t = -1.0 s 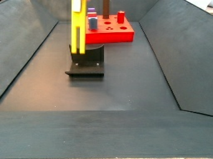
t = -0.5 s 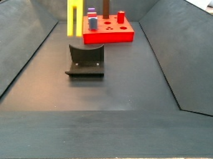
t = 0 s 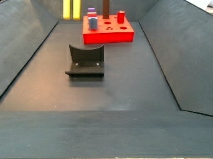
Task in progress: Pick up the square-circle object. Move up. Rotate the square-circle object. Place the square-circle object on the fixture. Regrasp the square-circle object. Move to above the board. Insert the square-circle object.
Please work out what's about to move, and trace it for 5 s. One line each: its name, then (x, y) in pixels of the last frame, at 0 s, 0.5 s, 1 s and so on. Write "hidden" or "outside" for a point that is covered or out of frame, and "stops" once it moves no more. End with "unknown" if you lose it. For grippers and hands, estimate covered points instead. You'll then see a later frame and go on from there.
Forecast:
yellow two-pronged square-circle object: (72, 7) hidden hidden hidden hidden hidden hidden hidden hidden (119, 2) (118, 3)

